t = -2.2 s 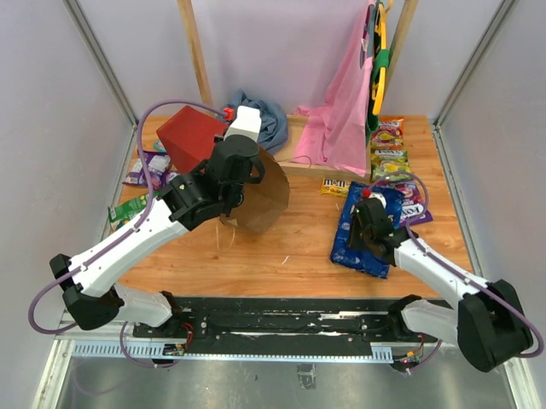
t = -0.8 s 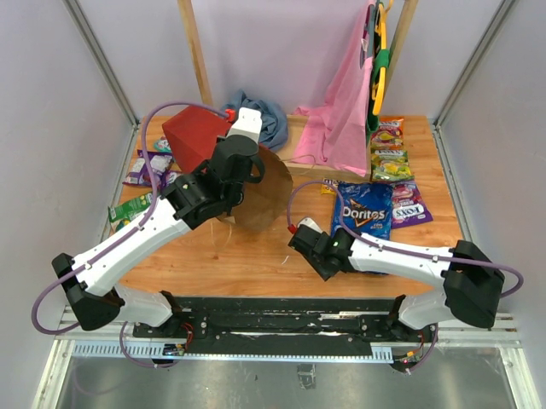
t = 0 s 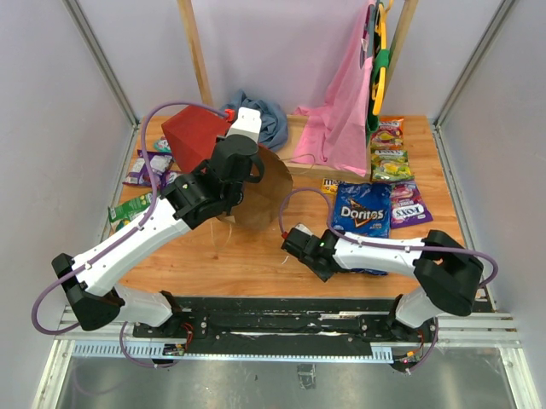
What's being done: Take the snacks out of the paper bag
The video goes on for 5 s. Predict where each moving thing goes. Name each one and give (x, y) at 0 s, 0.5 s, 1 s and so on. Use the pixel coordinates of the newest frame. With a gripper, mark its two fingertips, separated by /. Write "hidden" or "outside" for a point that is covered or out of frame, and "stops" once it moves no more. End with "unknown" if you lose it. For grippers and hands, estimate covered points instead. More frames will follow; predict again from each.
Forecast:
blue Doritos bag: (362, 228) (362, 228) (329, 235) (339, 224) (333, 225) (330, 225) (315, 238) (314, 238) (327, 238) (354, 239) (354, 239)
robot's right gripper: (327, 272)/(333, 266) (331, 267)/(332, 267) (330, 234)/(330, 234) (342, 213)/(343, 213) (334, 219)/(335, 219) (323, 233)/(324, 232) (298, 246)/(311, 231) (307, 261)/(308, 261) (312, 250)/(312, 250) (342, 250)/(345, 251) (297, 223)/(319, 223)

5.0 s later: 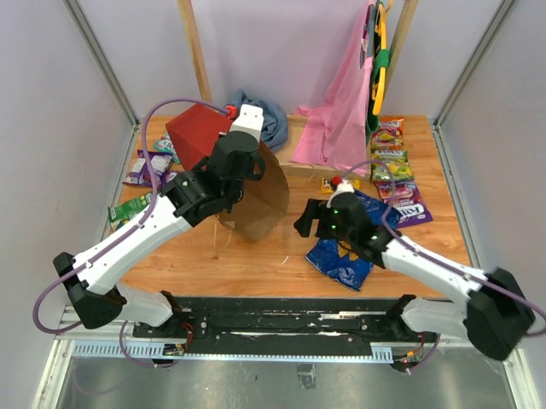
red paper bag: (229, 170) (229, 170) (227, 172) (242, 177) (261, 182) (264, 201) (262, 201) (260, 200) (261, 195) (266, 185) (265, 182)
robot's left gripper: (240, 147)/(243, 148) (239, 147)/(243, 148) (237, 147)/(241, 148) (234, 151)/(238, 151) (212, 153)/(216, 153) (216, 166)/(220, 166) (177, 165)/(209, 162) (186, 178)/(204, 177) (202, 172)/(203, 172) (210, 156)/(211, 156) (206, 149)/(218, 148)
robot's right gripper: (296, 223)/(318, 224) (264, 220)/(279, 220) (263, 223)/(264, 223) (280, 204)/(280, 204) (310, 194)/(312, 193) (319, 191)/(322, 190) (314, 186)/(325, 180) (313, 187)/(323, 181) (314, 177)/(316, 176) (319, 158)/(322, 157) (311, 151)/(321, 147)

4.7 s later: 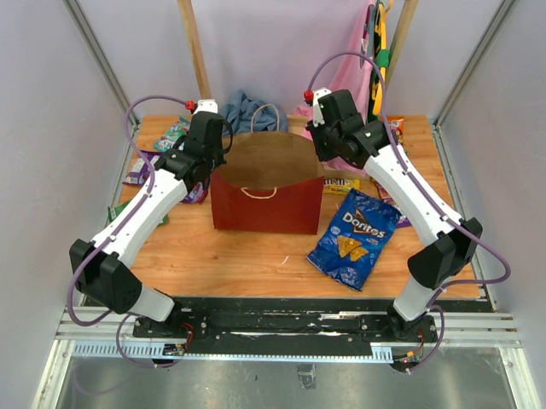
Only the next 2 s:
robot's left gripper: (211, 152)/(212, 152) (195, 149)/(228, 146) (184, 132)/(220, 129) (168, 145)/(204, 141) (165, 188)/(197, 180)
robot's right gripper: (318, 152)/(321, 151) (302, 153)/(330, 142) (312, 142)/(345, 130) (342, 162)/(377, 151) (371, 183)/(402, 188)

